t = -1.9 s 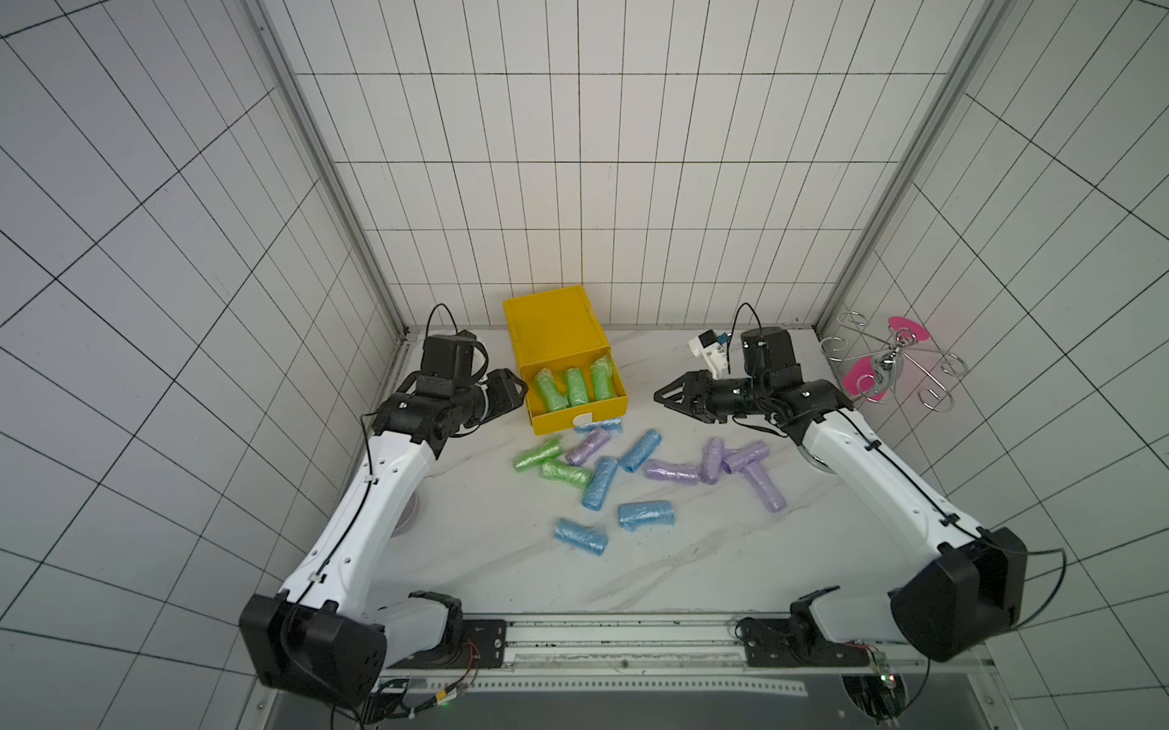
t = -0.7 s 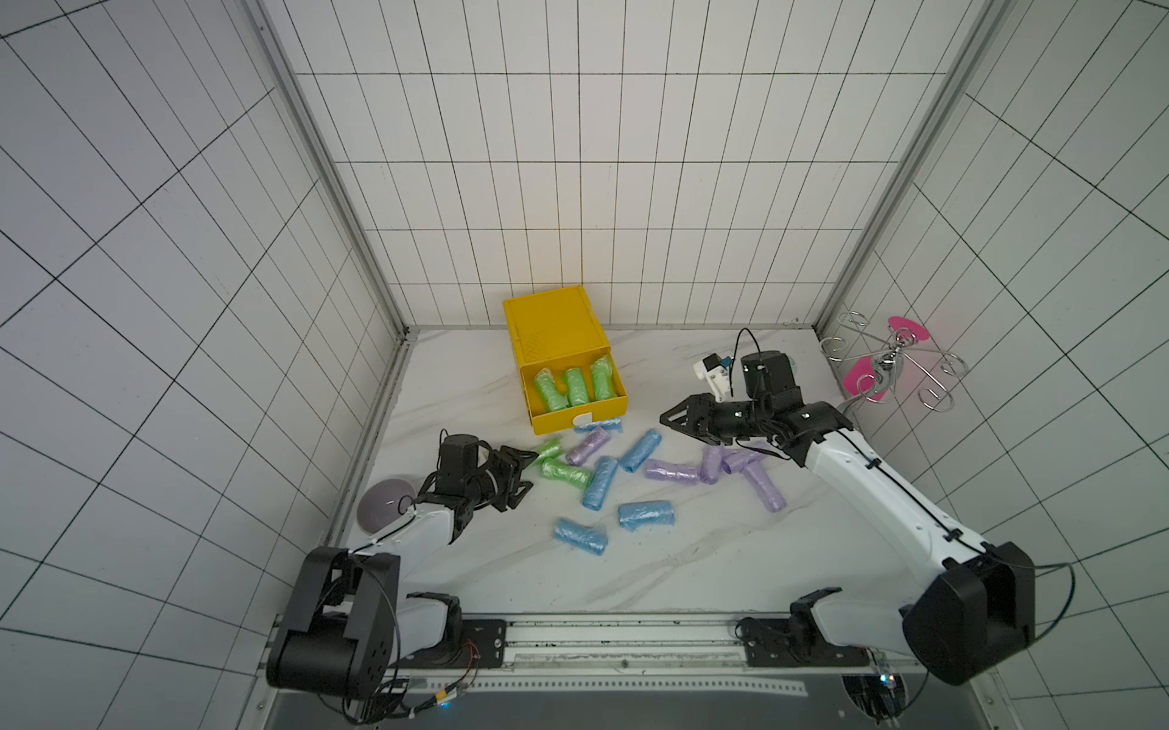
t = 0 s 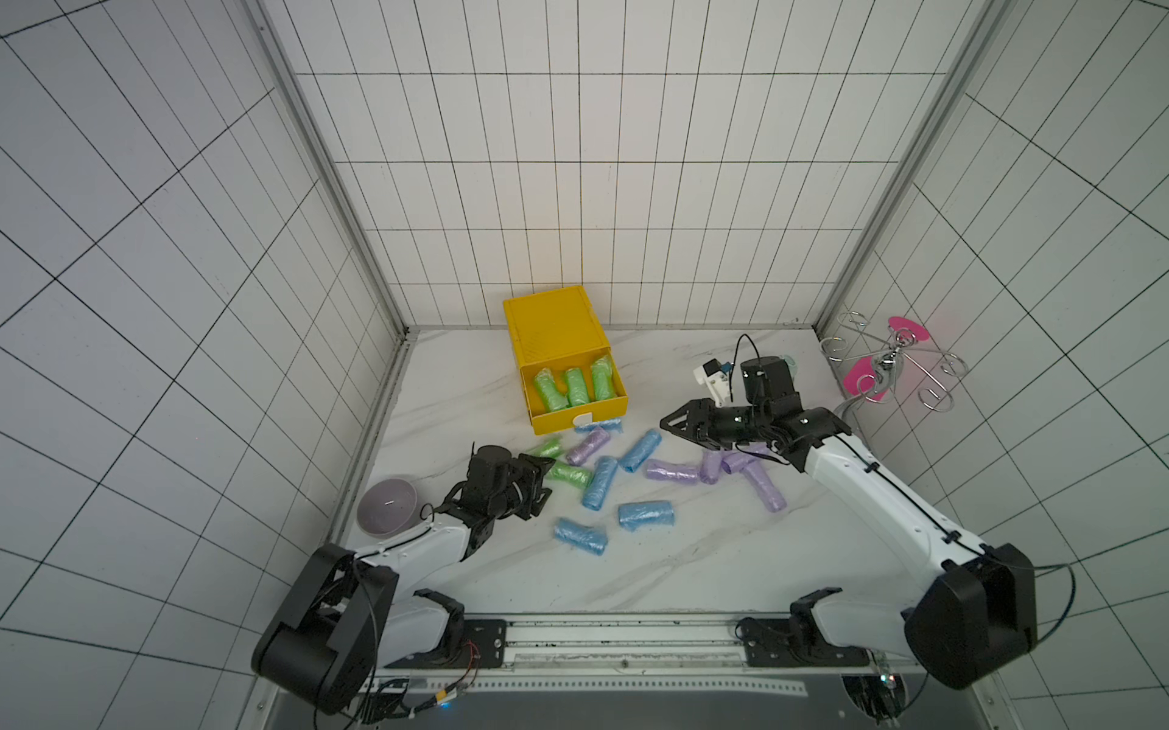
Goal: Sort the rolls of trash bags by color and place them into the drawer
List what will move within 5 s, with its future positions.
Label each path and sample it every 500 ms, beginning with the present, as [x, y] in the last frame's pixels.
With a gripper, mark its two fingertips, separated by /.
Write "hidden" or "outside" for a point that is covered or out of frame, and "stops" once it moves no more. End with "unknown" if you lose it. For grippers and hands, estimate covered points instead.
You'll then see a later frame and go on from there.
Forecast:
green trash bag roll: [566, 473] [566, 473] [568, 467] [561, 471] [539, 488] [548, 424] [576, 376] [586, 374] stops
robot's left gripper: [549, 488]/[554, 461] [564, 488]/[568, 464] [571, 473]/[571, 466] [563, 476]/[563, 470] [538, 489]/[540, 484] [539, 426]/[544, 423] [577, 377]/[582, 375] [588, 377]/[594, 375] [574, 362]/[596, 357] [523, 361]/[542, 354] [489, 410]/[508, 398]
robot's right gripper: [661, 423]/[672, 429] [663, 428]/[673, 434] [666, 430]/[675, 436] [667, 430]/[676, 436] [668, 432]/[677, 438] [669, 428]/[677, 433] [657, 403]/[666, 406] [638, 402]/[649, 405] [637, 401]/[648, 404] [610, 375]/[615, 377] [575, 343]/[579, 345]

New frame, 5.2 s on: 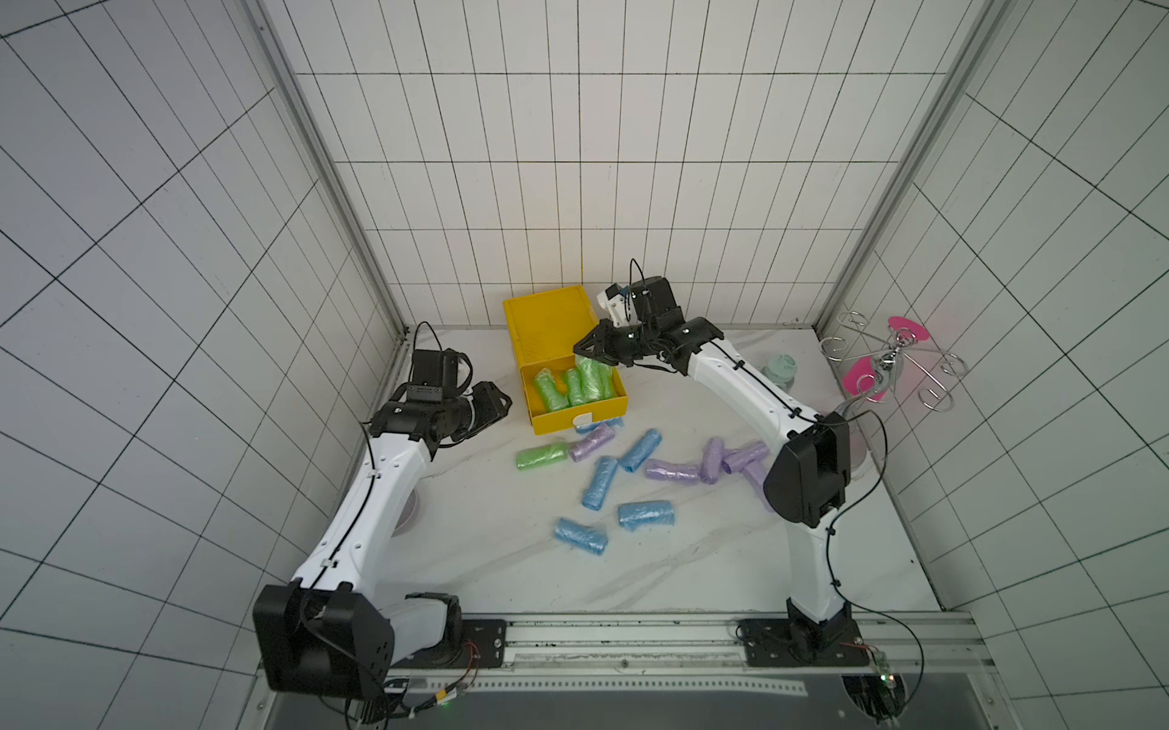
green trash bag roll: [541, 456] [541, 456] [541, 456] [541, 456] [541, 456] [543, 452] [538, 449] [504, 433] [496, 389] [531, 371] [560, 372]
robot's left gripper: [491, 413]/[510, 401] [497, 417]/[515, 405] [502, 448]/[518, 430] [518, 471]/[522, 443] [536, 468]/[537, 442] [536, 462]/[535, 440] [534, 456]/[534, 451] [498, 439]/[499, 433] [479, 381]/[482, 377] [529, 364]/[533, 362] [553, 363]/[558, 362]
robot's right gripper: [574, 348]/[578, 350] [579, 356]/[582, 357] [577, 336]/[585, 339] [617, 344]/[628, 345] [653, 379]/[665, 380] [662, 394]/[673, 397] [664, 392]/[675, 395] [659, 399]/[669, 402] stops

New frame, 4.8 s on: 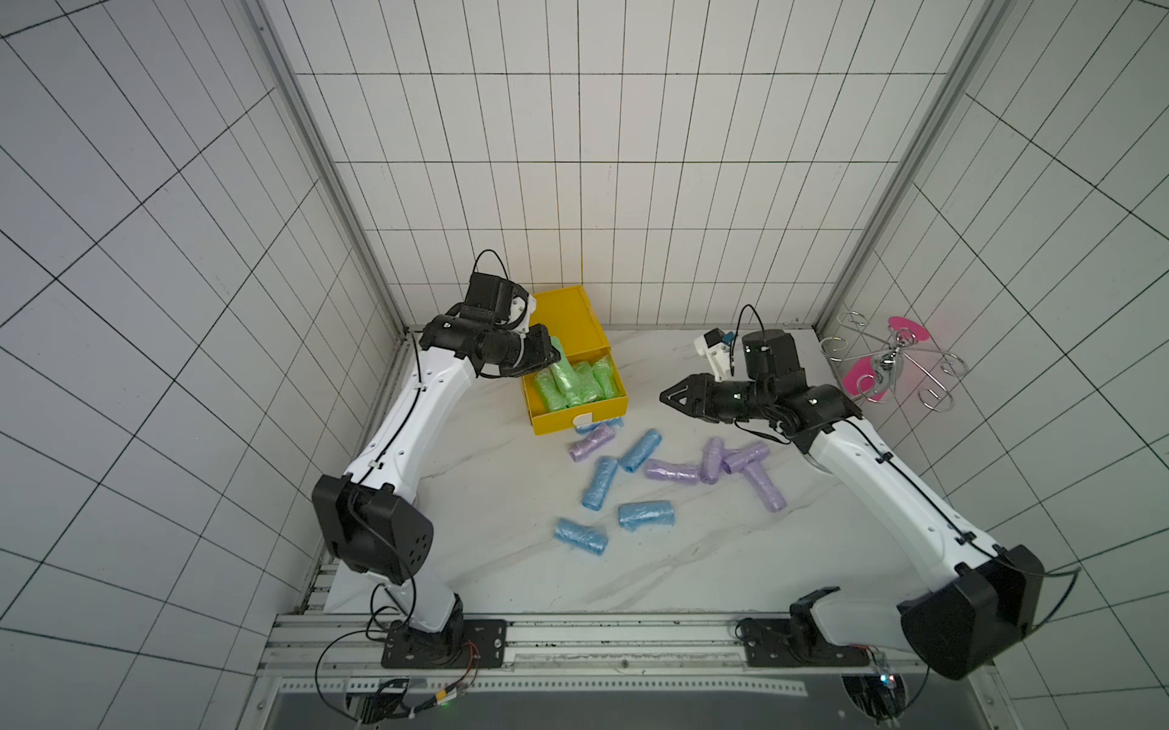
robot's left gripper: [555, 359]/[559, 357] [553, 367]/[558, 366] [549, 372]/[571, 369] [547, 349]/[567, 345] [554, 352]/[565, 351] [552, 355]/[567, 354] [502, 327]/[523, 322] stops
robot's right gripper: [661, 397]/[671, 400] [662, 401]/[672, 404] [662, 401]/[672, 404] [659, 401]/[669, 405] [659, 399]/[668, 403] [658, 397]/[666, 401] [615, 428]/[622, 429] [585, 437]/[591, 437] [581, 426]/[587, 427] [577, 413]/[583, 414] [582, 402]/[588, 403]

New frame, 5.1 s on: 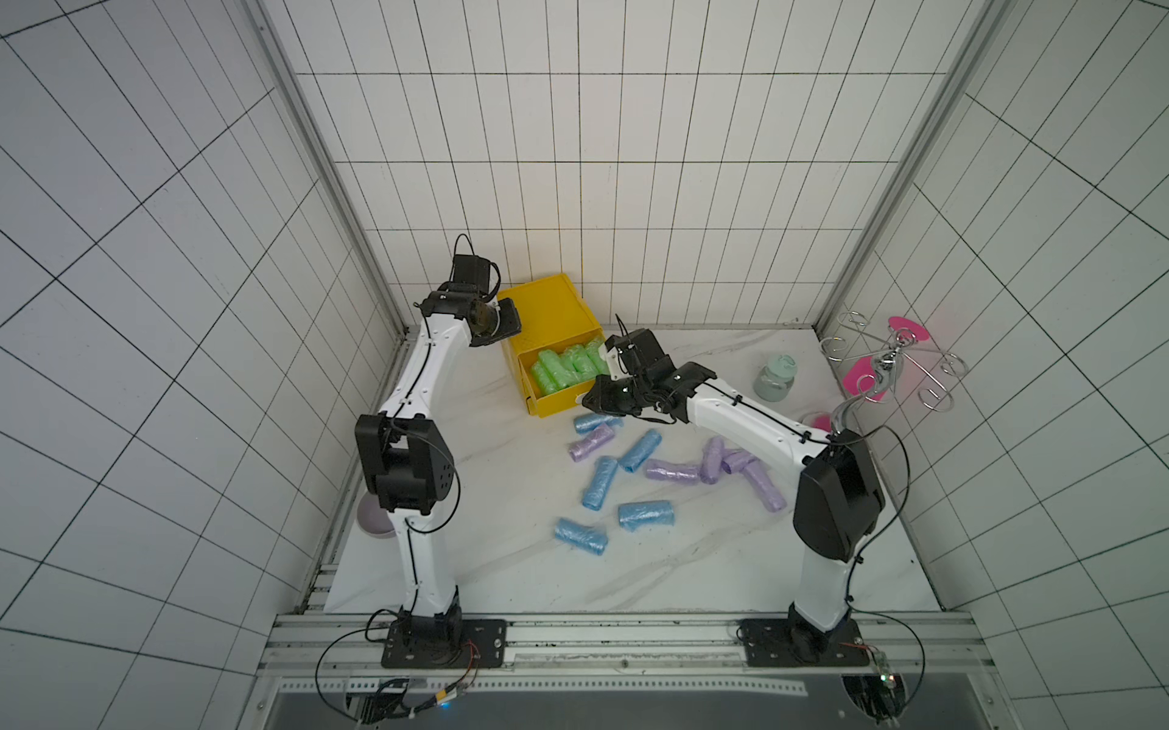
yellow top drawer: [570, 374] [564, 363] [557, 351] [552, 339] stops
robot's left gripper: [505, 331]/[521, 324] [506, 331]/[521, 325] [505, 331]/[520, 324] [506, 331]/[520, 325] [501, 334]/[520, 325] [505, 407]/[523, 393] [505, 435]/[523, 422] [507, 440]/[525, 427] stops
robot's right gripper: [585, 400]/[590, 401] [580, 389]/[585, 390] [566, 373]/[571, 374] [558, 358]/[562, 361] [573, 360]/[581, 364] [581, 365]/[590, 374] [573, 373]/[581, 386] [564, 363]/[570, 378] [564, 362]/[569, 377] [566, 371]/[571, 387] [564, 371]/[568, 386]

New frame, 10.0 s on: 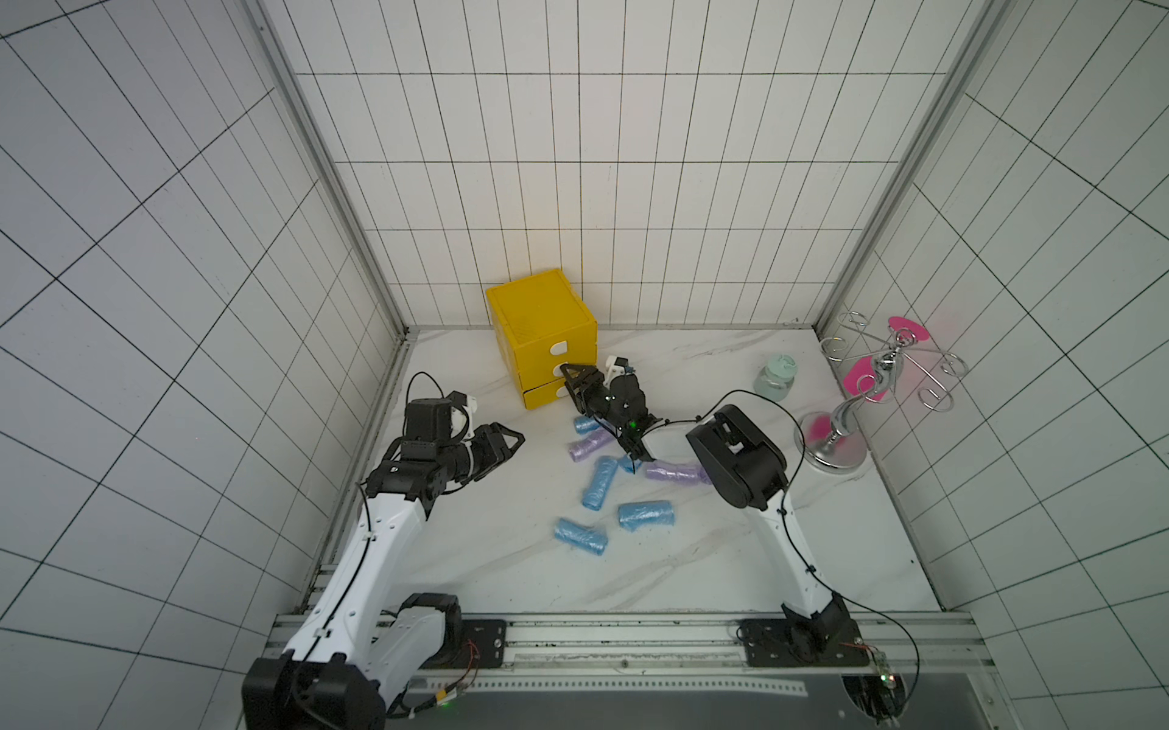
yellow middle drawer: [552, 361] [552, 361] [550, 360] [551, 361] [557, 370] [563, 380] [567, 386] stops
robot's left gripper: [504, 451]/[523, 438] [503, 452]/[522, 438] [502, 453]/[520, 439] [502, 453]/[520, 439] [502, 453]/[520, 439] [502, 452]/[520, 438] [502, 450]/[520, 436] [502, 449]/[520, 435] [502, 449]/[520, 435] [504, 452]/[523, 438] [521, 476]/[541, 464]
robot's right gripper: [563, 365]/[567, 381] [561, 359]/[564, 374] [560, 360]/[562, 371] [561, 362]/[562, 371] [573, 379]/[574, 387] [584, 394]/[585, 402] [584, 404]/[585, 412] [583, 406]/[584, 414] [587, 402]/[590, 424] [591, 417]/[609, 438] [617, 451]/[651, 451]

